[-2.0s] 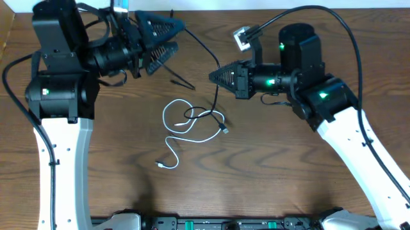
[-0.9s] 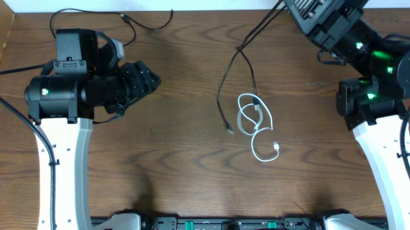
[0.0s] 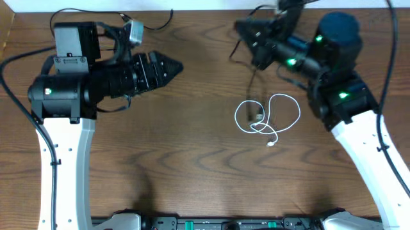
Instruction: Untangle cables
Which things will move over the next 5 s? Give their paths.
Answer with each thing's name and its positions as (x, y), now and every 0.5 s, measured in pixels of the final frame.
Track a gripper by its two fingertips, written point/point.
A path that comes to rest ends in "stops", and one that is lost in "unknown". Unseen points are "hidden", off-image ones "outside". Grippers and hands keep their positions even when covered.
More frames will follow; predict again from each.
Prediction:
short black cable: (250, 70) (209, 107) (202, 121) (200, 122) (198, 121) (197, 120) (196, 117) (194, 105) (188, 80) (182, 55) (164, 68)
robot's left gripper: (165, 73)/(180, 68) (160, 72)/(174, 61) (173, 88)/(181, 58) (188, 90)/(193, 66) (194, 88)/(197, 73) (194, 86)/(196, 75) (195, 83)/(195, 79) (178, 76)/(179, 74) (161, 31)/(162, 30) (159, 7)/(160, 6) (152, 15)/(153, 15)
robot's right gripper: (239, 22)/(239, 22) (210, 97)/(210, 97) (197, 117)/(197, 117) (192, 115)/(192, 115) (190, 110)/(190, 110) (189, 104)/(189, 104) (189, 103)/(189, 103) (191, 101)/(191, 101) (201, 115)/(210, 84) (215, 115)/(227, 93) (216, 117)/(229, 96)

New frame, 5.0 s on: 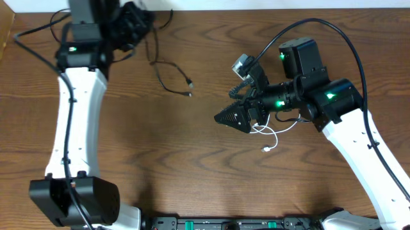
short black cable: (164, 68) (115, 73) (89, 82) (90, 81) (94, 81) stops
robot's left gripper: (152, 15)/(153, 15) (85, 34)/(86, 33) (43, 61)/(48, 52) (23, 92)/(34, 71) (52, 80)/(59, 69) (99, 67)/(117, 57) (102, 73)/(125, 64) (127, 71)/(147, 61) (206, 99)/(229, 89) (242, 119)/(266, 113) (250, 126)/(269, 120)
robot's right gripper: (216, 117)/(229, 96) (216, 117)/(229, 96) (217, 118)/(231, 97) (218, 117)/(233, 97) (218, 117)/(233, 97) (218, 117)/(234, 97) (243, 96)/(272, 90) (278, 86)/(312, 88) (328, 87)/(363, 101) stops

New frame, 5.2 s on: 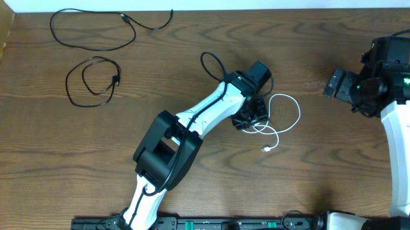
white cable: (268, 121) (270, 121) (270, 121) (269, 120) (267, 114) (259, 97) (227, 108) (208, 125) (205, 132) stops
robot's left gripper: (252, 125)/(265, 121) (258, 129)/(269, 125) (249, 129)/(263, 125) (253, 130)/(266, 124) (260, 123)/(261, 122) (253, 61)/(255, 61) (173, 91)/(175, 90) (169, 104)/(180, 102) (189, 100)/(210, 100) (206, 106)/(224, 109) (209, 109)/(221, 111)

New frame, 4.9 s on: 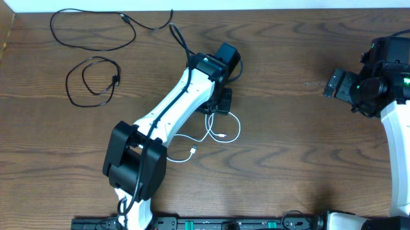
white cable: (205, 132) (205, 132) (205, 132) (205, 132) (205, 132) (205, 132) (188, 115) (147, 73) (108, 91) (68, 109) (29, 128)
robot's left gripper: (208, 108)/(222, 110) (210, 111)/(221, 113) (214, 111)/(222, 112) (217, 112)/(220, 112) (215, 112)/(221, 113) (217, 113)/(218, 113) (212, 86)/(213, 86) (128, 53)/(130, 52) (48, 59)/(49, 58) outside outside

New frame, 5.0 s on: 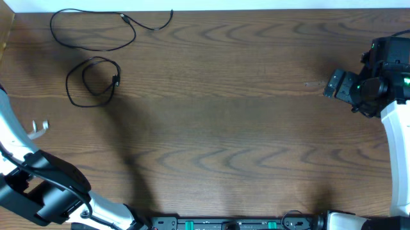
white cable: (29, 128) (16, 106) (21, 116) (24, 122) (25, 124) stops
robot's left gripper: outside outside outside outside/(1, 106) (6, 138)/(22, 123) outside (32, 43)/(44, 16) (134, 68)/(164, 57) (133, 76)/(164, 65) stops
robot's right gripper: (328, 87)/(363, 101) (328, 87)/(363, 101) (328, 87)/(363, 101) (328, 87)/(363, 101) (328, 87)/(363, 101) (328, 87)/(363, 101) (328, 87)/(363, 101) (328, 87)/(363, 101) (304, 80)/(331, 95) (283, 120)/(319, 123) (322, 160)/(366, 156)

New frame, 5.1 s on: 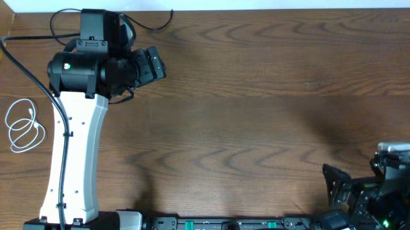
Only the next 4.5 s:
robot's right gripper: (324, 165)/(369, 160) (325, 172)/(369, 167) (334, 167)/(381, 166) (322, 146)/(366, 142) (311, 136)/(352, 131) (312, 125)/(351, 124) (310, 128)/(346, 128) (317, 127)/(353, 130) (307, 129)/(344, 128) (307, 129)/(344, 127)

